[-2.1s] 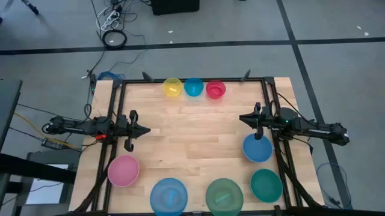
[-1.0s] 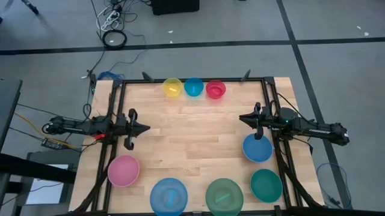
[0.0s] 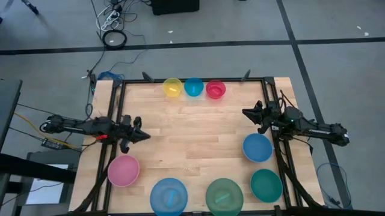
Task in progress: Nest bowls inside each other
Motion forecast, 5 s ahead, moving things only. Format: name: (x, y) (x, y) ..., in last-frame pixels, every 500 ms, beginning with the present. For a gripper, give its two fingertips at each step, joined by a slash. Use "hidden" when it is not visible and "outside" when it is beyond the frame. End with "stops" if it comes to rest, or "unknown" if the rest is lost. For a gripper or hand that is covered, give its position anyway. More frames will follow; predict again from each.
translucent blue bowl: (168, 197) (168, 197) (168, 197) (168, 197) (168, 196) (175, 178) (190, 146) (192, 131) (192, 133) stops
robot's left gripper: (150, 138)/(150, 138) (156, 153)/(156, 153) (167, 176)/(166, 176) (168, 174)/(167, 179) (169, 176)/(168, 181) (177, 166)/(177, 166) (189, 127)/(189, 127) (189, 119)/(190, 120) (191, 119)/(193, 122) (200, 114)/(201, 119) (179, 102)/(181, 108)
robot's right gripper: (243, 111)/(243, 110) (243, 111)/(243, 110) (243, 111)/(243, 110) (243, 112)/(243, 111) (243, 112)/(243, 111) (243, 112)/(243, 110) (243, 112)/(243, 111) (243, 117)/(242, 116) (243, 121)/(241, 118) (236, 134)/(234, 131) (222, 158)/(220, 153)

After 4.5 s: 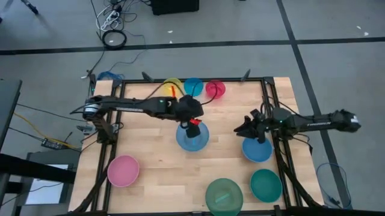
translucent green bowl: (224, 197) (224, 197) (224, 197) (224, 197) (224, 197) (224, 197) (226, 197) (226, 195) (221, 186) (215, 178) (215, 176)
robot's left gripper: (200, 114)/(201, 119) (179, 102)/(181, 108) (159, 114)/(161, 120) (158, 123)/(159, 130) (154, 126)/(156, 133) (143, 128)/(145, 136) (141, 130)/(143, 137) stops
robot's right gripper: (236, 134)/(234, 131) (222, 158)/(220, 153) (227, 179)/(226, 173) (236, 187)/(237, 182) (236, 188)/(237, 182) (236, 185)/(237, 181) (236, 184)/(237, 181) (233, 178)/(233, 178) (222, 167)/(222, 167) (214, 163)/(214, 163) (228, 161)/(229, 159)

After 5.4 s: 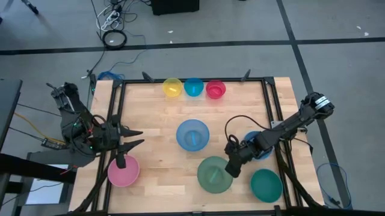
translucent blue bowl: (192, 135) (192, 135) (192, 135) (194, 137) (195, 139) (196, 141) stops
translucent green bowl: (215, 175) (215, 175) (218, 180) (210, 166) (202, 153) (196, 141) stops
robot's left gripper: (143, 133)/(144, 140) (143, 133)/(144, 140) (143, 133)/(144, 140) (143, 133)/(144, 140) (146, 139)/(147, 146) (146, 145)/(148, 151) (146, 146)/(148, 153) (146, 146)/(148, 152) (144, 144)/(145, 151) (141, 163)/(142, 169) (133, 177)/(136, 182)
robot's right gripper: (229, 166)/(232, 160) (227, 170)/(230, 165) (223, 166)/(223, 166) (206, 141)/(206, 141) (201, 127)/(201, 127) (201, 126)/(202, 125) (201, 127)/(203, 123) (196, 121)/(198, 114) (216, 115)/(217, 108) (233, 135)/(236, 127) (227, 134)/(230, 127)

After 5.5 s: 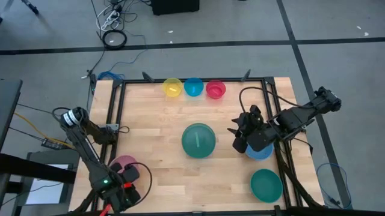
light pink bowl: (123, 171) (123, 171) (126, 168) (152, 158) (177, 148) (197, 138) (196, 133) (195, 141) stops
robot's left gripper: (130, 182)/(133, 187) (132, 184)/(135, 188) (136, 179)/(136, 180) (163, 167)/(163, 168) (185, 156)/(185, 156) (196, 153)/(196, 153) (196, 146)/(196, 146) (193, 149)/(192, 155) (188, 142)/(188, 151) (176, 137)/(177, 148) (162, 136)/(164, 146)
robot's right gripper: (228, 129)/(232, 121) (228, 127)/(232, 120) (229, 123)/(233, 116) (234, 116)/(237, 110) (242, 109)/(245, 103) (247, 105)/(250, 98) (247, 105)/(250, 99) (245, 111)/(248, 102) (251, 125)/(255, 118) (253, 148)/(258, 142) (252, 156)/(257, 151)

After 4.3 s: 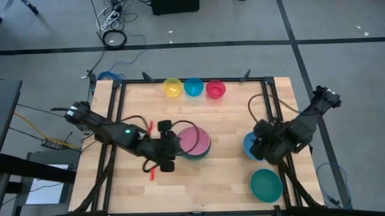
opaque blue bowl: (257, 145) (257, 145) (257, 145) (249, 141) (238, 136) (223, 135) (202, 138) (196, 140) (199, 140) stops
robot's left gripper: (182, 138)/(183, 148) (166, 134)/(168, 145) (159, 136)/(161, 147) (156, 140)/(159, 151) (143, 136)/(146, 147) (132, 127)/(135, 137) (130, 118)/(133, 127) stops
robot's right gripper: (252, 140)/(256, 134) (251, 156)/(256, 150) (249, 160)/(254, 155) (249, 157)/(251, 155) (235, 151)/(235, 151) (218, 142)/(218, 142) (198, 151)/(198, 151) (197, 153)/(197, 153) (199, 154)/(199, 153) (197, 152)/(198, 144) (232, 164)/(234, 156)

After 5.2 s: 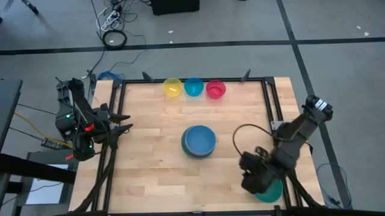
opaque teal bowl: (266, 185) (266, 185) (265, 184) (259, 173) (238, 151) (216, 130) (202, 137) stops
robot's left gripper: (131, 117)/(133, 125) (131, 117)/(133, 125) (131, 117)/(133, 125) (131, 118)/(133, 125) (131, 119)/(134, 126) (133, 122)/(136, 130) (136, 127)/(139, 134) stops
robot's right gripper: (243, 175)/(246, 167) (252, 197)/(256, 190) (251, 196)/(255, 191) (252, 187)/(253, 187) (233, 166)/(233, 166) (211, 148)/(211, 148) (202, 154)/(202, 154) (200, 156)/(200, 150) (203, 151)/(203, 149) stops

